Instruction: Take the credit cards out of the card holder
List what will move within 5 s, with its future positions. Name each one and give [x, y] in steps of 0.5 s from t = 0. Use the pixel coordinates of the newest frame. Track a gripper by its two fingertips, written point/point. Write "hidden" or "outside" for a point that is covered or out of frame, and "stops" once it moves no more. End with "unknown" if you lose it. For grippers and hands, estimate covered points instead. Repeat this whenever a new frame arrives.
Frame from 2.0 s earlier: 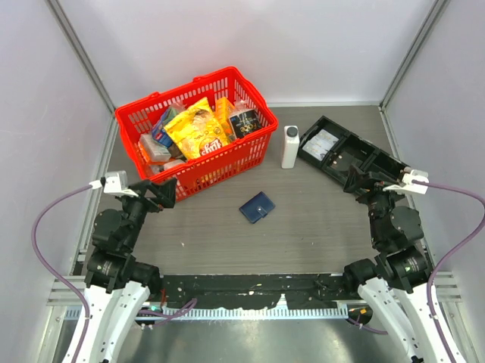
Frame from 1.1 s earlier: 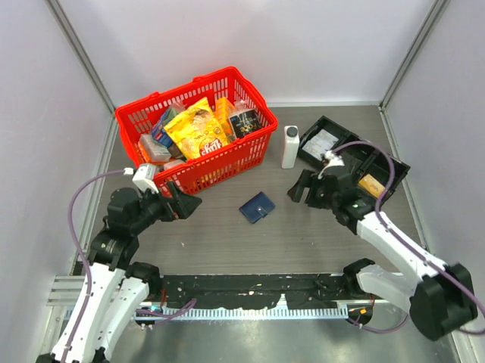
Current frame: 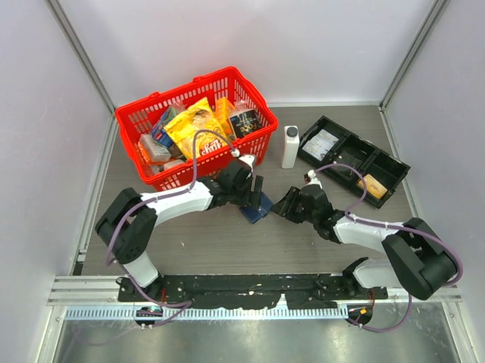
blue card holder: [257, 207] [257, 208] [258, 213] [258, 213] [261, 215] [262, 216] [263, 216] [265, 217] [266, 217] [264, 218] [262, 219]
robot's left gripper: [241, 198]/[259, 202] [248, 202]/[261, 204] [246, 212]/[260, 212] [240, 209]/[253, 208] [250, 219]/[257, 217] [244, 218]/[254, 215] [250, 217]/[256, 214] [255, 216]/[255, 216] [258, 216]/[258, 216] [252, 218]/[252, 218] [250, 218]/[250, 218]
robot's right gripper: [272, 208]/[279, 212] [267, 206]/[274, 209] [268, 204]/[275, 205] [268, 205]/[275, 205] [265, 212]/[273, 211] [262, 211]/[271, 209] [261, 212]/[271, 210] [267, 213]/[274, 211] [274, 212]/[274, 211] [300, 216]/[301, 216] [272, 211]/[291, 209]

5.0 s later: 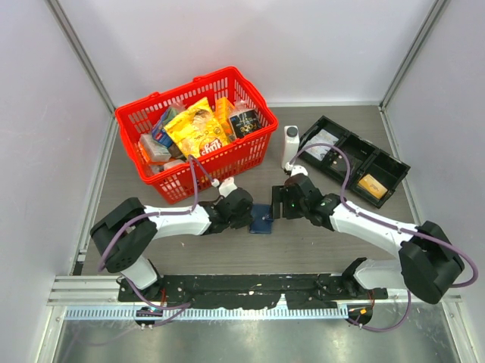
blue card holder: [261, 219] [260, 219] [259, 218] [257, 218] [256, 219] [256, 219] [255, 219] [253, 221] stops
robot's left gripper: [250, 218]/[250, 218] [249, 218]/[249, 218] [249, 217]/[249, 217] [247, 216]/[249, 215] [245, 210]/[271, 210] [244, 215]/[269, 219] [249, 214]/[262, 216] [233, 212]/[237, 212] [232, 219]/[232, 219] stops
robot's right gripper: [271, 212]/[290, 210] [264, 219]/[282, 215] [278, 219]/[284, 218] [278, 218]/[280, 218] [278, 218]/[279, 218] [279, 219]/[279, 219] [279, 218]/[280, 218] [282, 220]/[283, 220] [281, 218]/[285, 218] [271, 203]/[279, 203] [259, 214]/[264, 214]

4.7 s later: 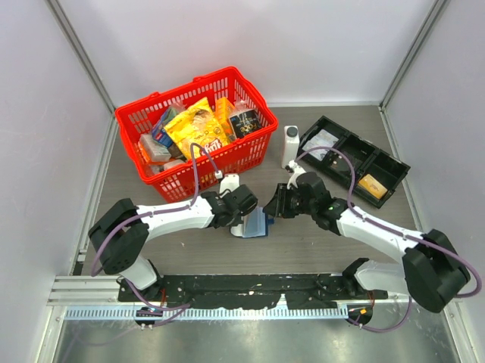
robot's left gripper: [233, 219]/[233, 219] [234, 219]/[234, 219] [235, 219]/[235, 219] [236, 219]/[236, 219] [230, 220]/[232, 220] [221, 220]/[227, 219] [227, 218]/[229, 218] [228, 219]/[229, 218] [226, 224]/[226, 224] stops
robot's right gripper: [264, 210]/[269, 210] [258, 215]/[263, 215] [259, 216]/[264, 216] [255, 220]/[259, 220] [243, 221]/[248, 220] [230, 223]/[239, 222] [233, 225]/[241, 224] [240, 223]/[246, 222] stops

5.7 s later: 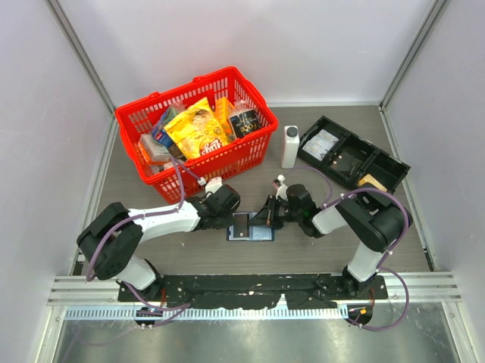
black credit card: [241, 225] [241, 225] [241, 225] [244, 225] [246, 225] [246, 225] [251, 224] [254, 224] [266, 218] [277, 198] [285, 182]
robot's left gripper: [230, 222]/[230, 222] [230, 222]/[230, 222] [230, 222]/[230, 222] [230, 222]/[230, 222] [234, 224]/[238, 223] [240, 222]/[240, 222] [240, 222]/[240, 222] [241, 222]/[241, 222] [241, 222]/[241, 222] [238, 209]/[255, 204] [260, 189]/[274, 187]
robot's right gripper: [250, 223]/[250, 223] [249, 222]/[251, 223] [248, 222]/[248, 223] [252, 221]/[252, 221] [254, 221]/[254, 221] [254, 221]/[254, 222] [259, 220]/[259, 220] [255, 217]/[256, 217] [273, 211]/[274, 212] [284, 188]/[284, 188] [294, 176]/[294, 177]

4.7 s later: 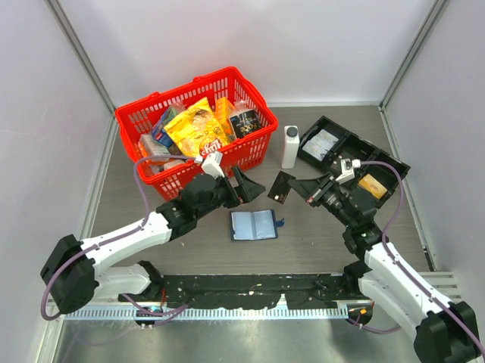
black credit card: [281, 187] [286, 181] [281, 183] [268, 194] [267, 213] [270, 215] [321, 181] [350, 163] [351, 164] [352, 163] hidden
robot's left gripper: [247, 193]/[264, 187] [270, 189]/[280, 188] [277, 186]/[277, 186] [259, 194]/[259, 194] [261, 215]/[261, 215] [263, 212]/[263, 212] [205, 162]/[230, 178] [168, 158]/[199, 162] [166, 156]/[197, 161] [171, 157]/[202, 163] [178, 158]/[207, 165]
robot's right gripper: [290, 181]/[290, 181] [295, 175]/[295, 176] [292, 179]/[293, 181] [284, 196]/[293, 188] [280, 210]/[283, 200] [278, 209]/[278, 208] [299, 173]/[299, 172] [354, 161]/[355, 162] [350, 154]/[350, 154] [349, 153]/[350, 153] [362, 146]/[372, 151]

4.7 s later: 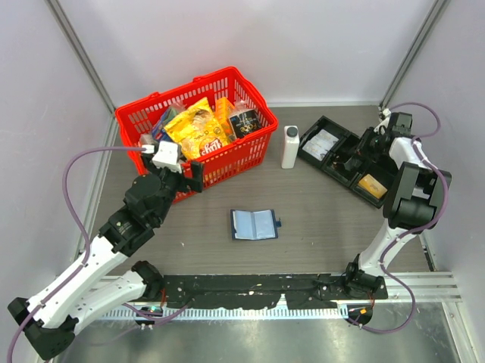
robot's left gripper: [173, 157]/[203, 163] [184, 158]/[213, 165] [226, 182]/[251, 190] [246, 210]/[258, 213] [240, 224]/[245, 224] [237, 229]/[239, 229] [240, 229]/[241, 229] [229, 225]/[238, 224] [237, 218]/[246, 217] [240, 222]/[245, 222] [238, 227]/[241, 227]
robot's right gripper: [349, 154]/[353, 157] [355, 137]/[367, 142] [279, 172]/[291, 171] [264, 210]/[273, 209] [264, 218]/[273, 217] [263, 219]/[270, 218] [254, 220]/[260, 219] [242, 229]/[251, 228] [241, 223]/[252, 219] [256, 217]/[268, 214] [259, 219]/[272, 217]

